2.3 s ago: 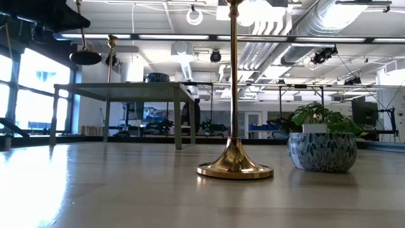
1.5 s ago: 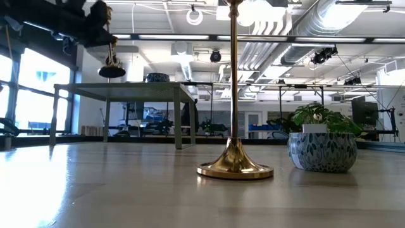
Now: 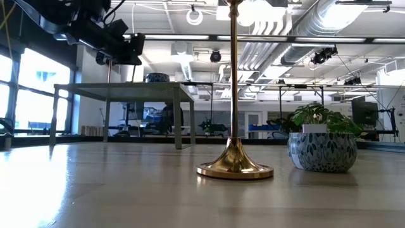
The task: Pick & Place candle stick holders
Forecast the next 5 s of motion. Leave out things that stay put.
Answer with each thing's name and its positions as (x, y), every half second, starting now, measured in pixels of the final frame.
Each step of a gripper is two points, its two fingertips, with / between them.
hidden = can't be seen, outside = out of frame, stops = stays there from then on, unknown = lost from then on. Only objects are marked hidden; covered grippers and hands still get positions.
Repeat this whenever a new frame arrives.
robot's left gripper: (142, 60)/(142, 60) (137, 64)/(138, 64) (141, 64)/(142, 63) (141, 64)/(142, 64) (139, 70)/(143, 69) (140, 72)/(145, 70) (143, 72)/(148, 69) (143, 72)/(148, 70) (136, 68)/(141, 67) (126, 72)/(131, 70) (113, 63)/(113, 57)

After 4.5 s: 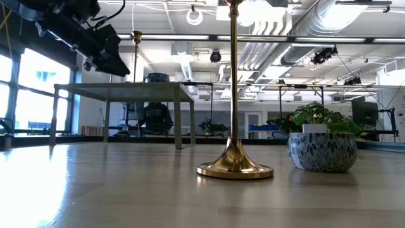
robot's left gripper: (126, 72)/(131, 70) (113, 63)/(113, 57) (106, 34)/(101, 23) (103, 23)/(93, 9) (99, 24)/(89, 9) (98, 24)/(87, 9) (98, 24)/(87, 9) (101, 27)/(92, 13) (99, 26)/(89, 10) (97, 25)/(87, 10) (95, 29)/(85, 14)
robot's right gripper: outside outside outside outside outside (325, 26)/(341, 48) (330, 57)/(349, 87) (335, 46)/(349, 86) (319, 42)/(334, 83) (320, 42)/(335, 83) (313, 46)/(327, 84)

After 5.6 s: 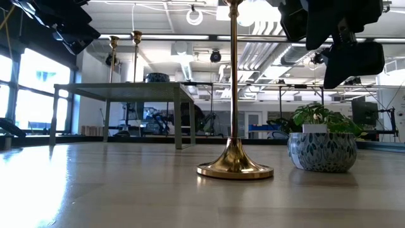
robot's left gripper: (97, 34)/(88, 20) (97, 34)/(89, 20) (97, 34)/(89, 20) (97, 34)/(89, 19) (92, 32)/(83, 16) (88, 37)/(79, 21) (88, 37)/(79, 21) (85, 35)/(75, 18) stops
robot's right gripper: (314, 50)/(328, 87) (308, 44)/(326, 92) (326, 33)/(330, 89) (339, 43)/(309, 73) (360, 62)/(298, 82) (348, 112)/(287, 113) (349, 115)/(290, 118) (357, 129)/(295, 128) (338, 134)/(284, 129) (336, 134)/(284, 129) (345, 147)/(293, 140)

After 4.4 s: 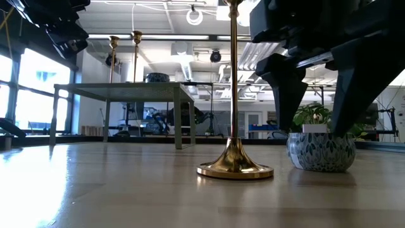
blue patterned ceramic bowl: (321, 152) (321, 152) (321, 152) (321, 152) (321, 152) (321, 152) (321, 152) (321, 152) (320, 152) (320, 151) (315, 137)
robot's right gripper: (336, 134)/(284, 129) (345, 147)/(293, 141) (343, 145)/(293, 141) (333, 139)/(286, 139) (335, 140)/(284, 138) (343, 155)/(291, 150) (345, 156)/(291, 150) (350, 160)/(299, 152) (342, 159)/(303, 153) (341, 159)/(306, 153) (336, 149)/(308, 143)

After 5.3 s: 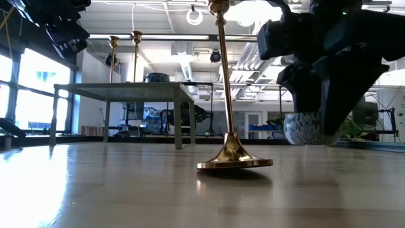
blue patterned ceramic bowl: (313, 129) (311, 103) (315, 97) (292, 61) (263, 20) (261, 19) (259, 17) (254, 11) (248, 6) (243, 0) hidden
gold candlestick holder: (228, 99) (240, 101) (236, 101) stops
robot's left gripper: (86, 34)/(77, 17) (86, 34)/(76, 17) (85, 34)/(76, 17) (85, 34)/(76, 17) (96, 25)/(85, 9) outside outside outside outside outside outside
robot's right gripper: (325, 133)/(302, 132) (322, 106)/(302, 111) (325, 99)/(306, 105) (295, 61)/(283, 69) (269, 18)/(262, 34) (270, 13)/(262, 31) (264, 14)/(257, 33) (261, 14)/(254, 33) (261, 13)/(253, 32) outside/(243, 10) outside

